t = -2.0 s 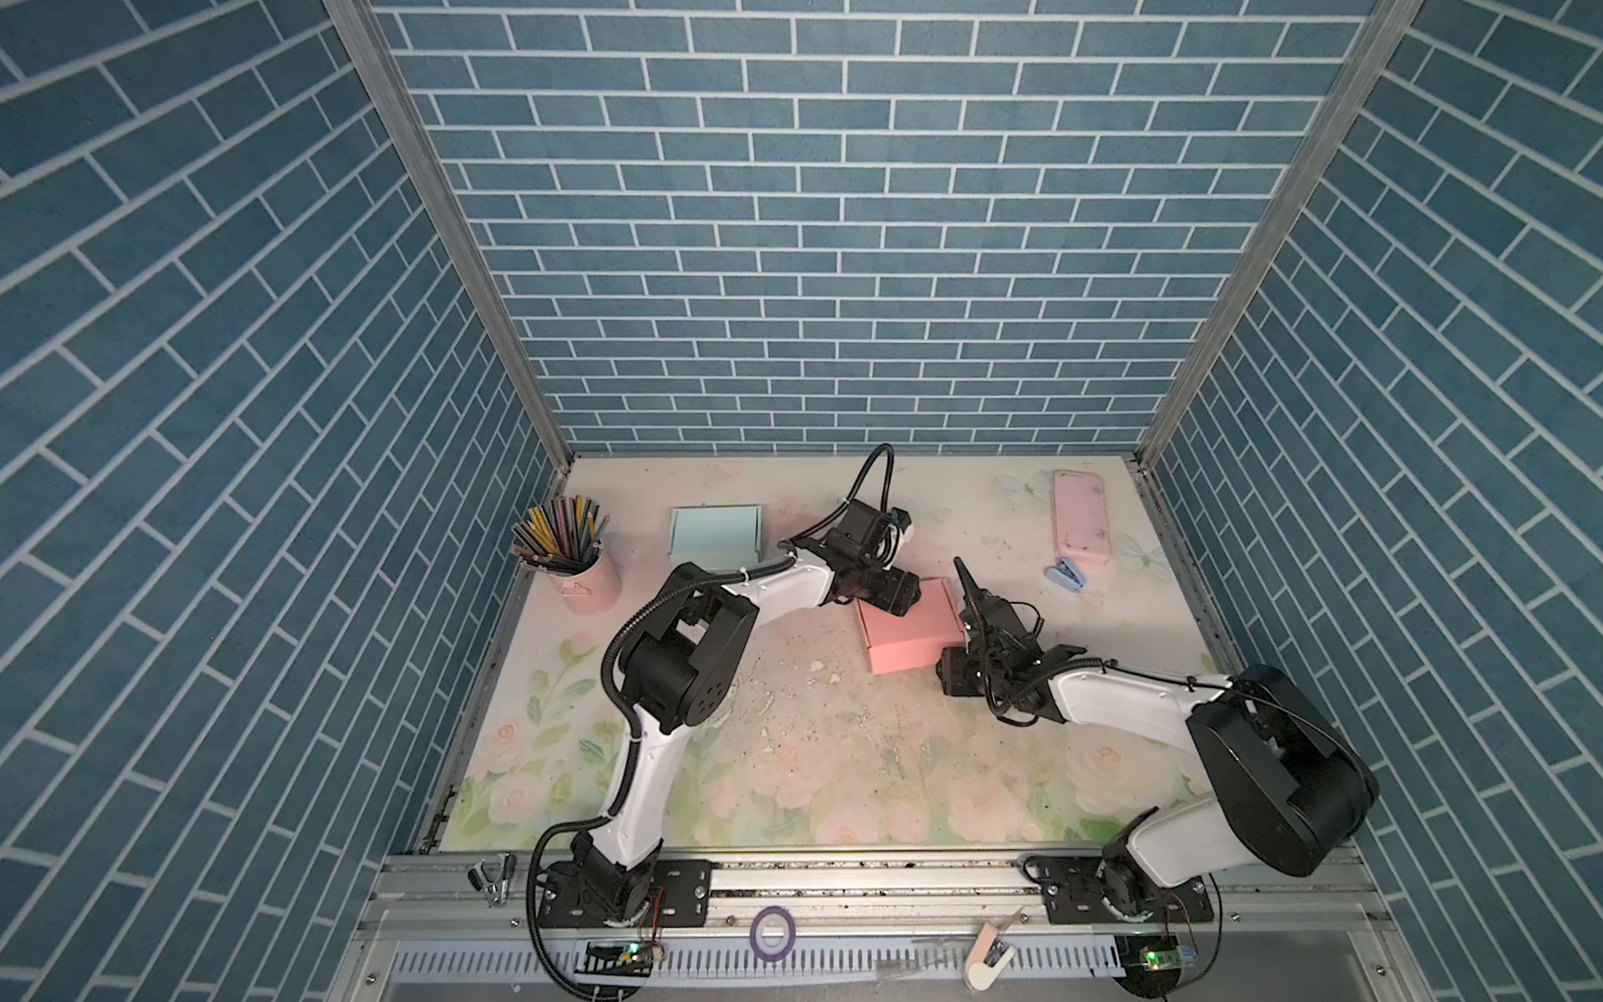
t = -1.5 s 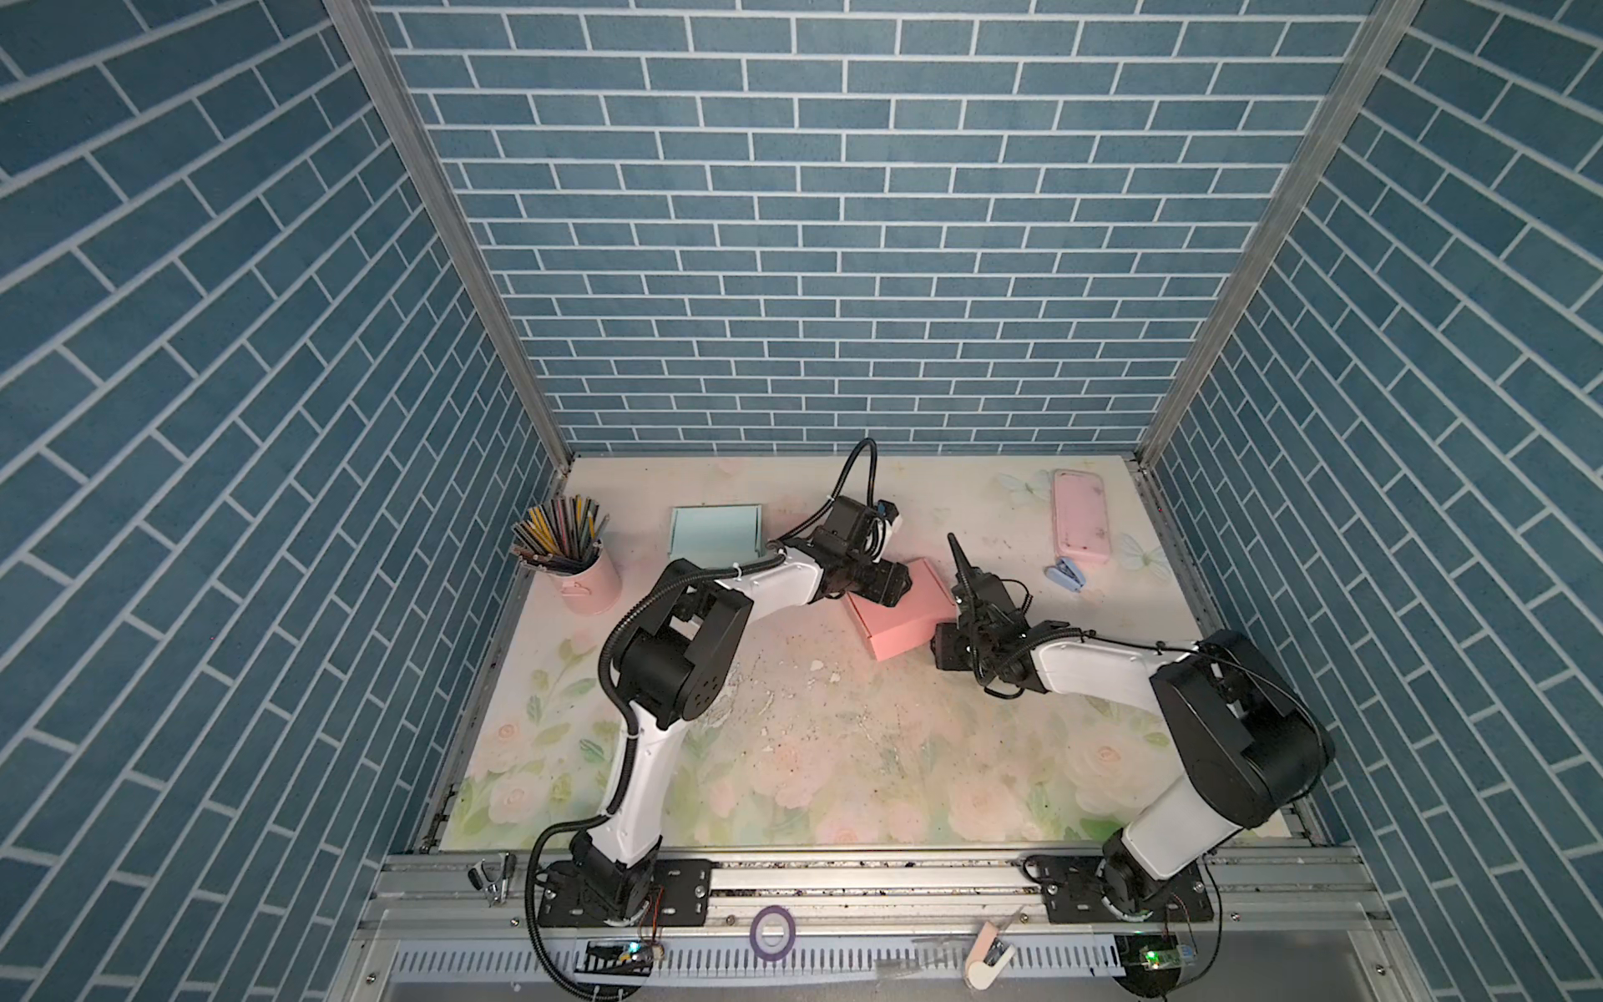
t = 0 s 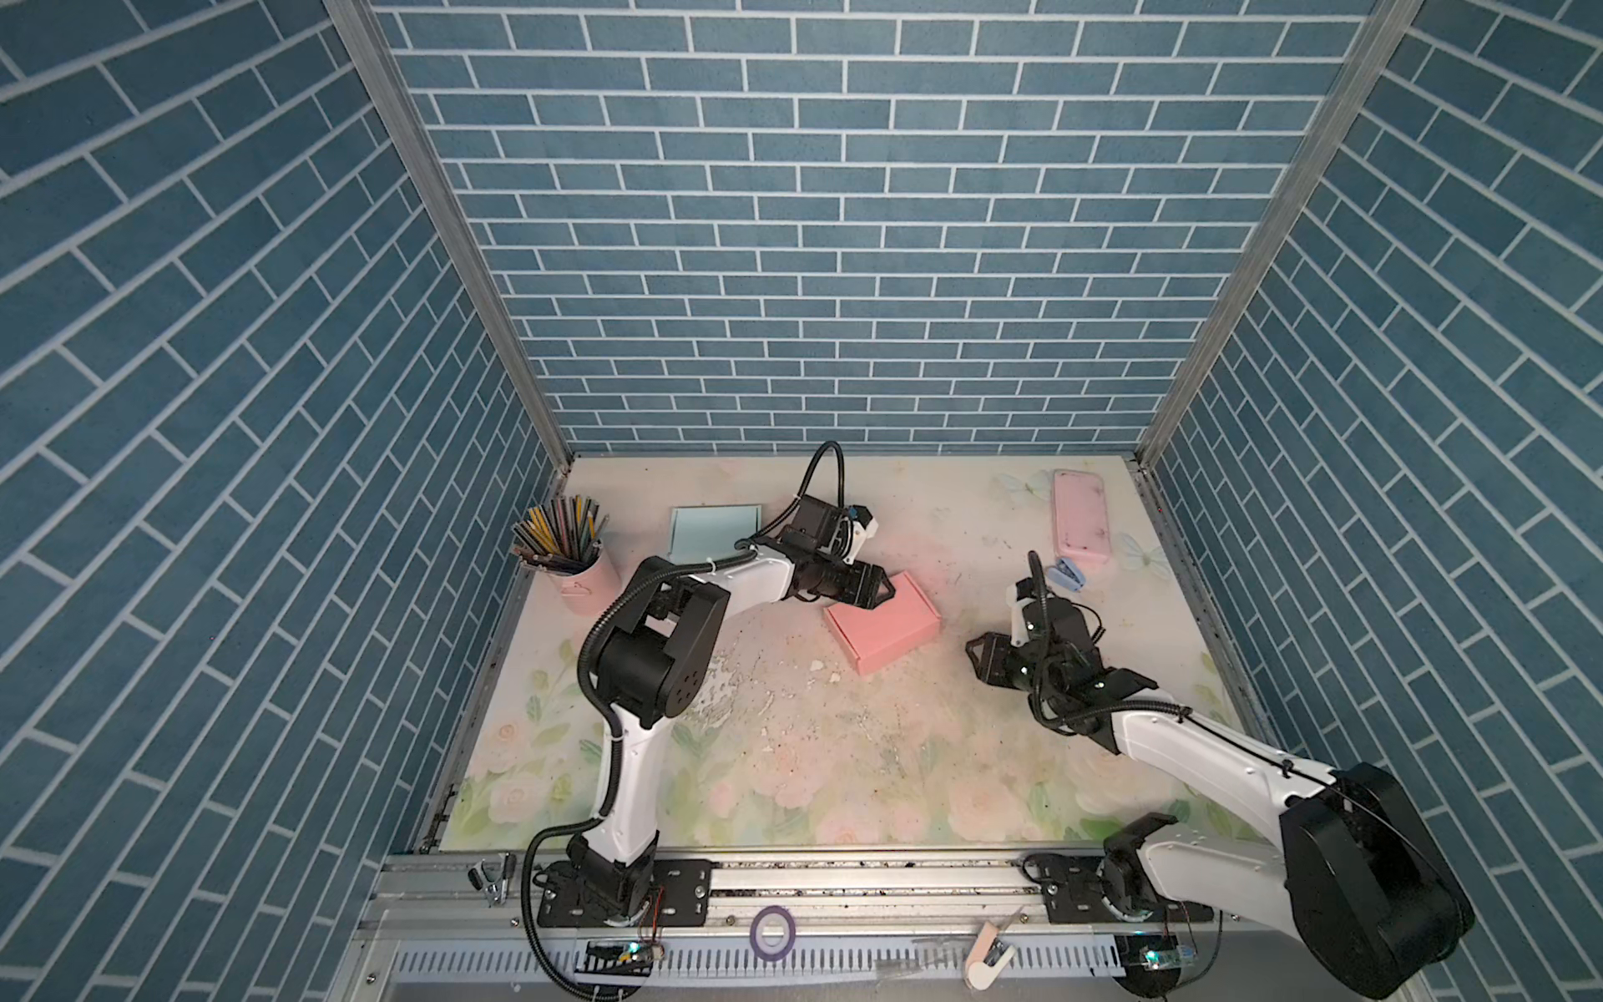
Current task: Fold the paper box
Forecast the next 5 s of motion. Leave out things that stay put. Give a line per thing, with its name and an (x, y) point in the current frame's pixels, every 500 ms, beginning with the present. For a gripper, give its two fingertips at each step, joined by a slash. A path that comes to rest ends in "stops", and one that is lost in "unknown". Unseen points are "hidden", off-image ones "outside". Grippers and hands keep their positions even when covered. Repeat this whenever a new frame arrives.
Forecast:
robot's right gripper: (966, 647)/(988, 651) (959, 650)/(970, 653) (923, 635)/(933, 637) (901, 638)/(911, 638) (903, 652)/(913, 652) (913, 666)/(929, 666) (896, 692)/(907, 690) (878, 676)/(888, 675) (877, 678)/(886, 676) (872, 679)/(881, 678) (944, 671)/(950, 671)

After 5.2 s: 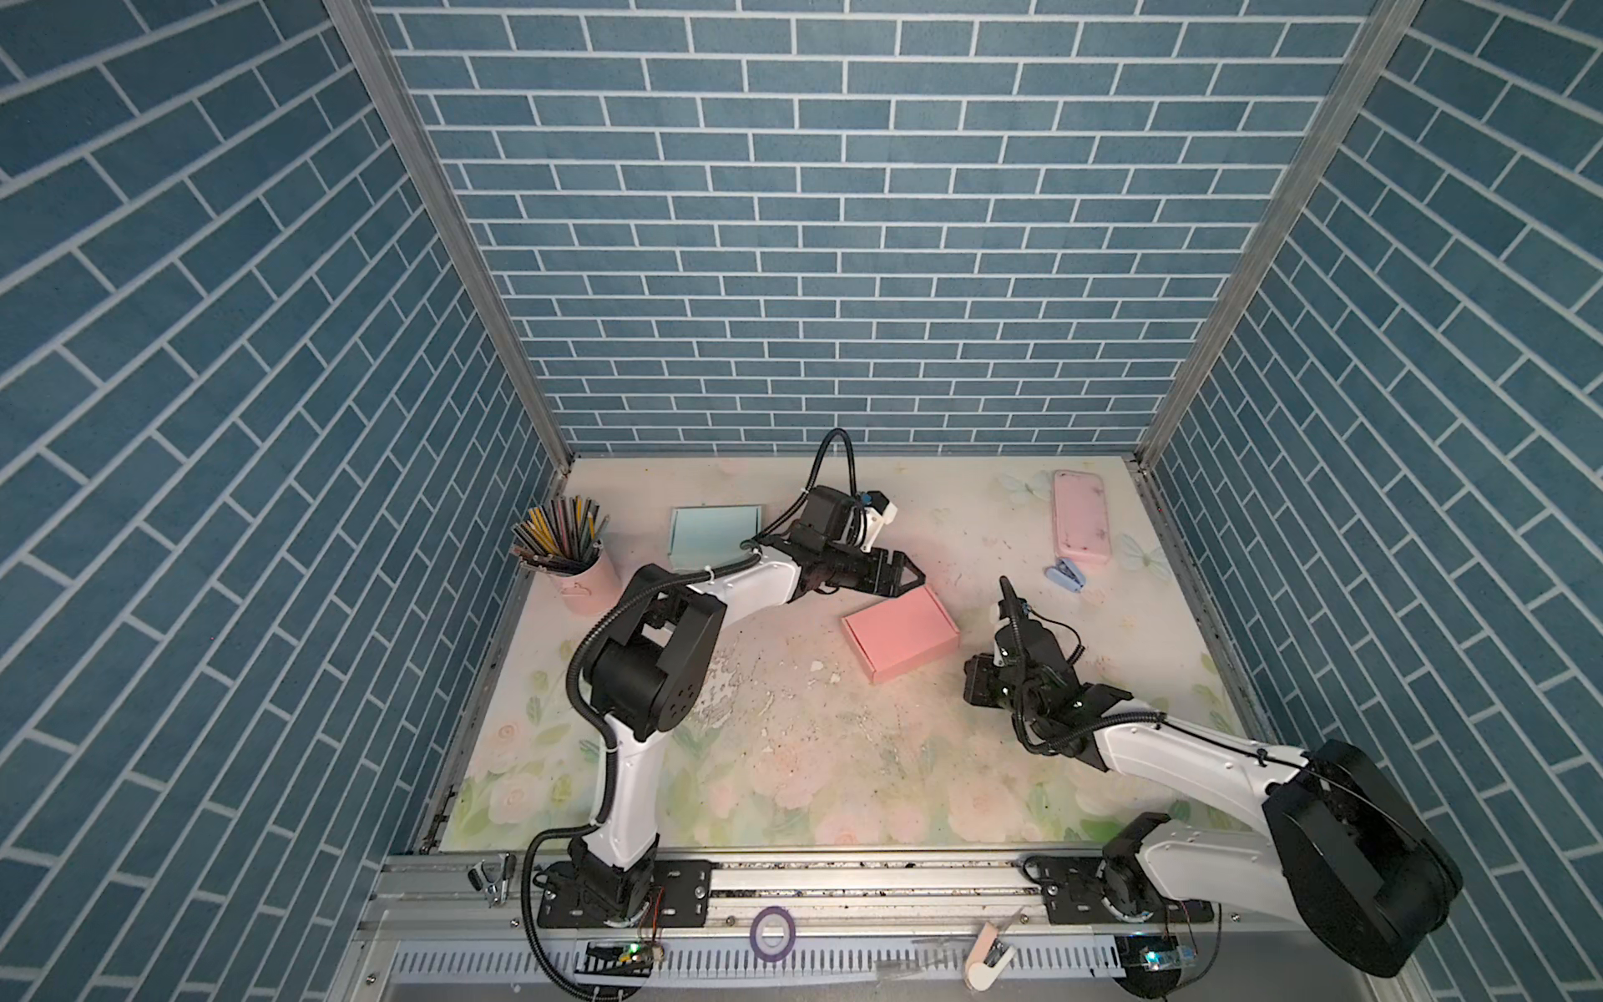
pink paper box: (899, 631) (899, 631) (895, 629) (894, 629) (895, 628) (897, 626) (898, 626) (895, 626) (883, 620) (873, 600) (863, 579)
robot's left gripper: (890, 572)/(923, 577) (910, 582)/(943, 587) (915, 585)/(945, 590) (910, 583)/(944, 588) (844, 523)/(888, 528) (829, 652)/(870, 655) (840, 647)/(878, 646) (850, 644)/(885, 642) (838, 639)/(873, 636) (825, 632)/(860, 629) (811, 610)/(847, 606)
robot's right gripper: (965, 666)/(969, 666) (964, 662)/(966, 662) (951, 644)/(952, 644) (935, 662)/(940, 662) (956, 632)/(983, 633) (936, 602)/(969, 607) (927, 611)/(953, 615) (921, 616)/(940, 618) (910, 628)/(930, 628) (896, 636)/(917, 635) (878, 601)/(898, 600)

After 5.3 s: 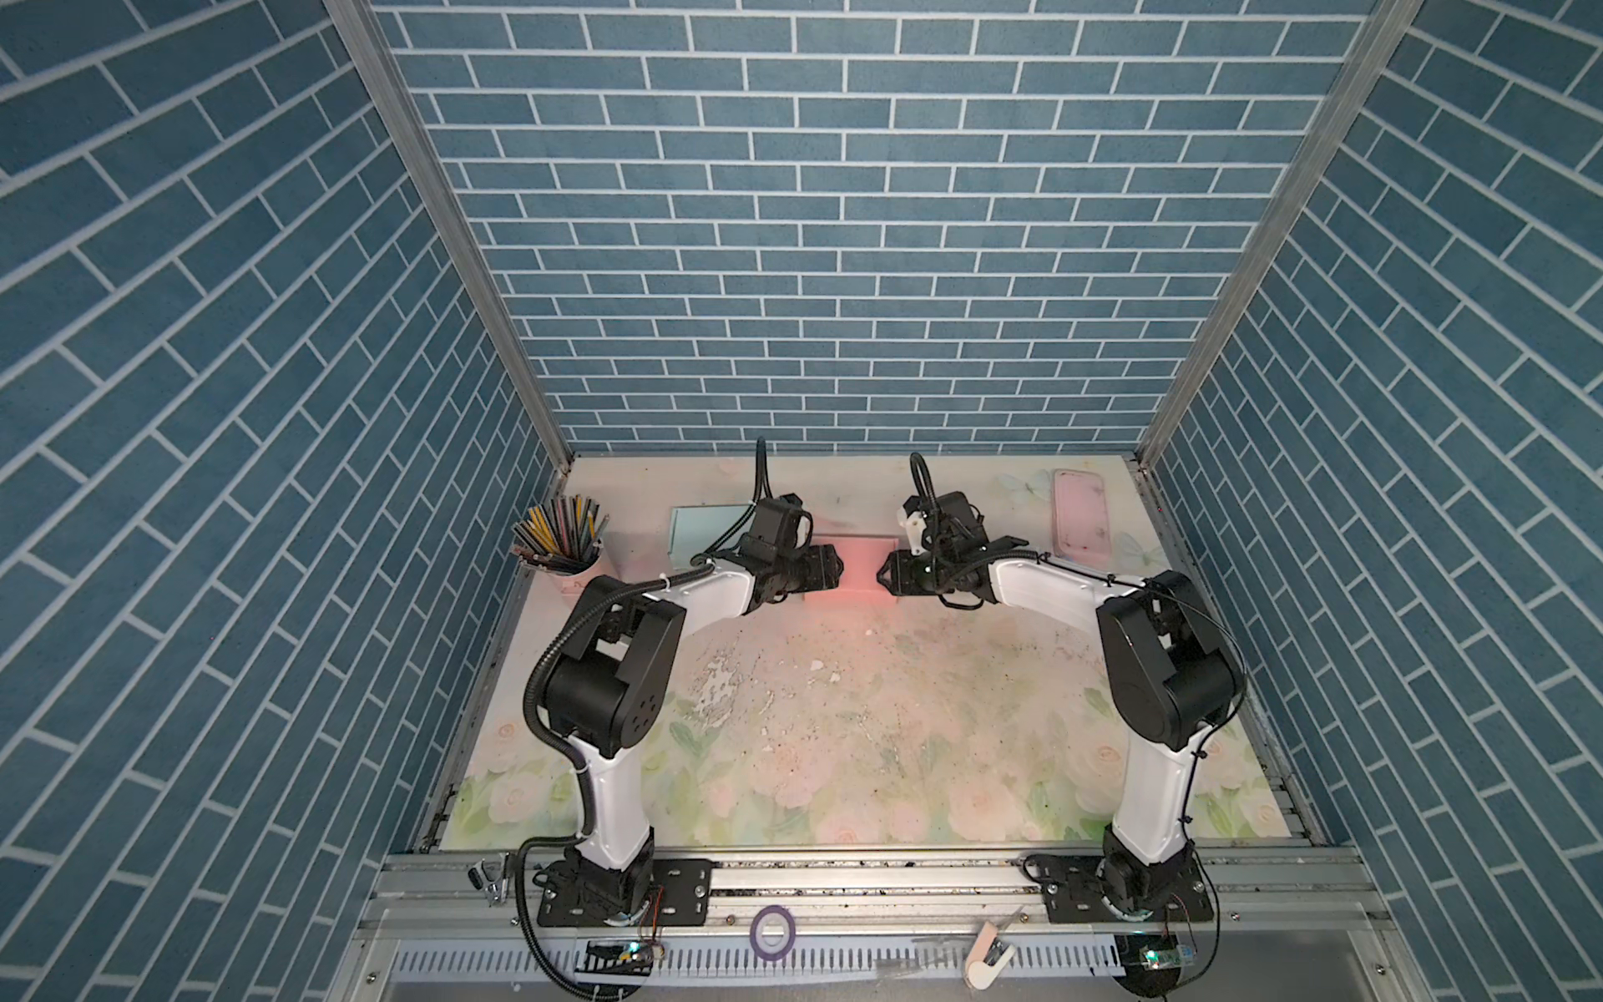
pink paper box: (857, 566) (853, 549) (849, 531) stops
robot's left gripper: (808, 570)/(843, 566) (809, 547)/(842, 542) (804, 533)/(837, 528) (803, 535)/(836, 530) (803, 536)/(848, 529) (794, 537)/(841, 532) (728, 587)/(786, 590) (657, 647)/(723, 642) (601, 658)/(673, 651) (603, 665)/(673, 664) (624, 636)/(689, 641)
robot's right gripper: (875, 578)/(895, 578) (872, 542)/(891, 543) (866, 534)/(884, 536) (865, 534)/(882, 535) (856, 538)/(887, 539) (862, 517)/(908, 515) (938, 584)/(992, 575) (1011, 615)/(1077, 614) (1081, 637)/(1155, 648) stops

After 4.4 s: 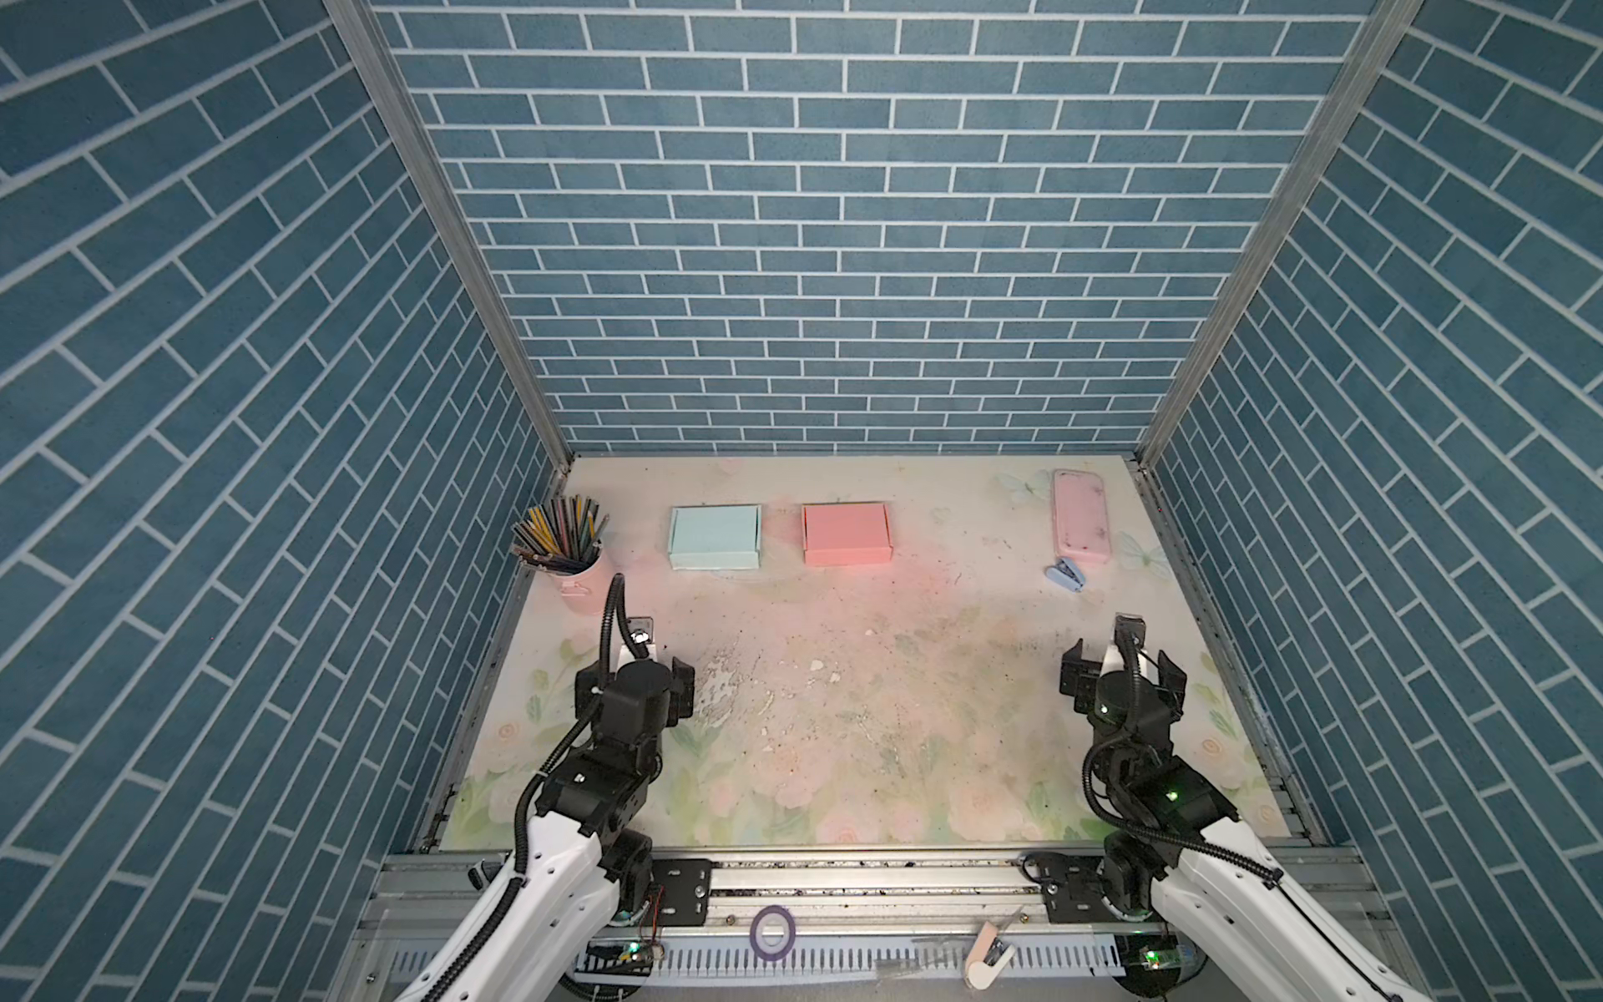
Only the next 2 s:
robot's left gripper: (602, 664)/(672, 663) (622, 644)/(687, 649) (635, 598)/(697, 602) (623, 600)/(683, 600) (626, 587)/(686, 588)
robot's right gripper: (1083, 644)/(1157, 655) (1085, 640)/(1157, 654) (1093, 616)/(1160, 633) (1093, 601)/(1157, 618) (1088, 583)/(1151, 599)

